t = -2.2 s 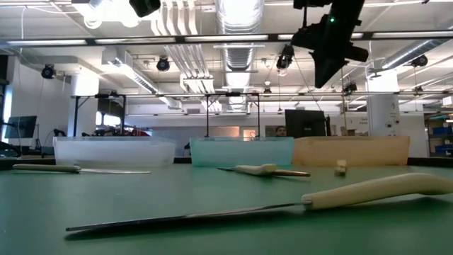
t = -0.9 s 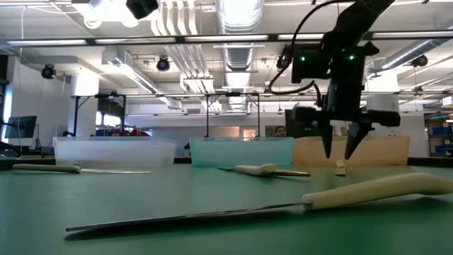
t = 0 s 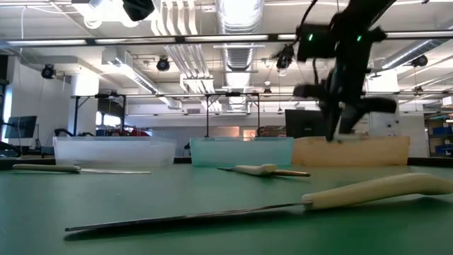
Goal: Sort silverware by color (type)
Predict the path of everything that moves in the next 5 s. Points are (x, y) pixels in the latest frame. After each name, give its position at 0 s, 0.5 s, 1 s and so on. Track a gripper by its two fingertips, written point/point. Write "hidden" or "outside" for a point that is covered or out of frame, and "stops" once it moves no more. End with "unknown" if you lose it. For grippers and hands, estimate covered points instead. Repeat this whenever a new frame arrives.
cream-handled knife: (348, 139) (362, 114) (352, 114) (333, 135) hidden hidden hidden hidden hidden hidden hidden
cream-handled knife: (250, 169) (250, 169) (250, 169) (250, 169) (250, 169) (250, 169) (250, 169) (249, 169) (245, 157) (240, 94) (282, 86)
robot's left gripper: (150, 10)/(149, 7) outside outside outside (156, 12)/(155, 8) (157, 5)/(156, 1) (158, 6)/(156, 2) (157, 5)/(156, 1) (157, 3)/outside (153, 3)/outside (153, 3)/outside
robot's right gripper: (328, 140)/(334, 142) (320, 79)/(323, 79) (317, 101)/(318, 99) (314, 105)/(318, 102) (299, 79)/(307, 88) (276, 111)/(289, 122) (236, 135)/(251, 144) (242, 151)/(260, 157) (254, 196)/(265, 196) (235, 115)/(240, 118) (296, 78)/(300, 78)

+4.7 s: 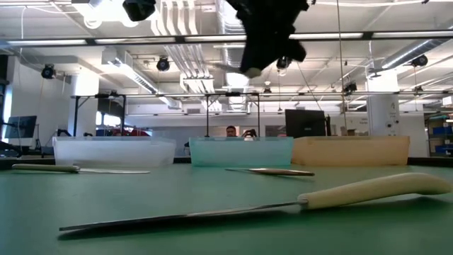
cream-handled knife: (238, 69) (311, 96) (333, 127) hidden hidden hidden hidden hidden hidden hidden hidden
copper knife: (273, 171) (273, 171) (273, 171) (273, 171) (273, 171) (273, 171) (270, 171) (263, 171) (264, 171) (270, 109) (276, 42)
robot's left gripper: (152, 3)/outside (155, 6)/(154, 2) (160, 10)/(159, 6) (167, 5)/(167, 1) (149, 7)/(149, 2) (146, 14)/(146, 9) (135, 17)/(134, 13) (135, 17)/(134, 13) (139, 16)/(138, 12) outside outside
robot's right gripper: (242, 69)/(246, 72) (321, 96)/(324, 96) (353, 123)/(354, 121) (365, 131)/(369, 126) (330, 93)/(335, 99) (305, 117)/(314, 125) (273, 154)/(288, 159) (269, 177)/(283, 177) (280, 181)/(281, 181) (266, 116)/(267, 116) (268, 35)/(268, 36)

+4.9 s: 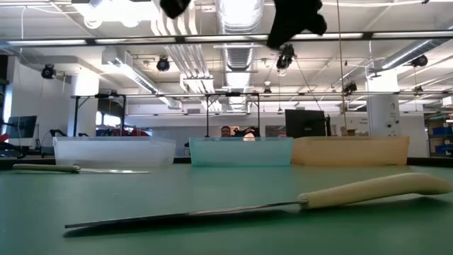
copper knife: (276, 48) (278, 19) (278, 22) (269, 10) (263, 4) (256, 4) (256, 6) (237, 17) (186, 54) (130, 107) (118, 161)
robot's left gripper: outside outside outside (241, 1)/outside (242, 1)/outside outside outside outside (180, 73)/(180, 73) (139, 108)/(139, 108) (146, 108)/(148, 108)
robot's right gripper: (268, 47)/(269, 47) (278, 20)/(279, 20) (279, 22)/(279, 22) (268, 9)/(268, 10) (261, 0)/(262, 1) outside/(253, 0) outside/(254, 0) outside/(257, 5) (259, 0)/(265, 12) (260, 9)/(266, 17) (278, 27)/(283, 36)

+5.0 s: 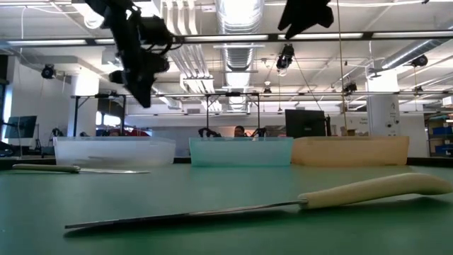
cream-handled knife: (280, 203) (280, 203) (280, 203) (285, 200) (310, 188) (319, 168) (324, 147) (329, 125) (350, 161) stops
robot's left gripper: (146, 108)/(148, 108) (165, 41)/(165, 35) outside outside outside outside (175, 2)/outside (218, 11)/(221, 6) (138, 65)/(139, 63) (68, 129)/(65, 129) (54, 156)/(52, 157)
robot's right gripper: (278, 27)/(283, 36) (303, 59)/(305, 67) (431, 62)/(405, 89) (444, 175)/(402, 175) (424, 201)/(406, 198) (349, 110)/(343, 110) (322, 95)/(323, 95) (352, 126)/(354, 125) (335, 108)/(340, 111) (321, 89)/(326, 95) (313, 83)/(319, 91)

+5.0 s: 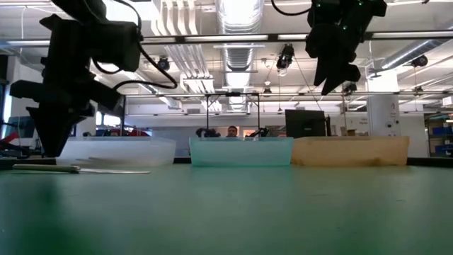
green-handled knife: (78, 169) (100, 166) (121, 163) (136, 163) (140, 166) (144, 169) (144, 169) (143, 169) (154, 158) (215, 107) (237, 102)
robot's left gripper: (54, 156)/(52, 157) (59, 176)/(56, 177) (67, 174)/(66, 175) (176, 99)/(176, 99) (119, 136)/(119, 136) (93, 148)/(94, 147) (104, 152)/(107, 149) (93, 178)/(98, 177) (113, 177)/(114, 177) (213, 95)/(213, 95) (221, 117)/(222, 117)
robot's right gripper: (313, 83)/(319, 91) (308, 77)/(314, 87) (308, 77)/(314, 86) (310, 77)/(315, 86) (323, 82)/(327, 91) (323, 82)/(326, 91) (321, 82)/(325, 91) stops

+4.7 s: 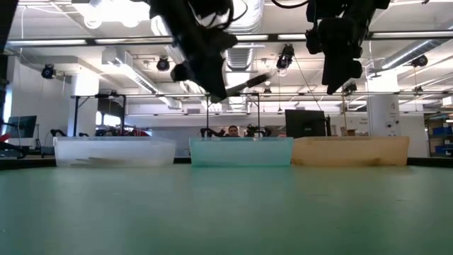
green-handled knife: (239, 87) (235, 113) (231, 138) (226, 164) stops
robot's left gripper: (223, 98)/(223, 98) (220, 124)/(221, 124) (214, 128)/(217, 128) (181, 90)/(186, 87) (103, 66)/(128, 62) outside/(28, 48) outside outside outside outside outside

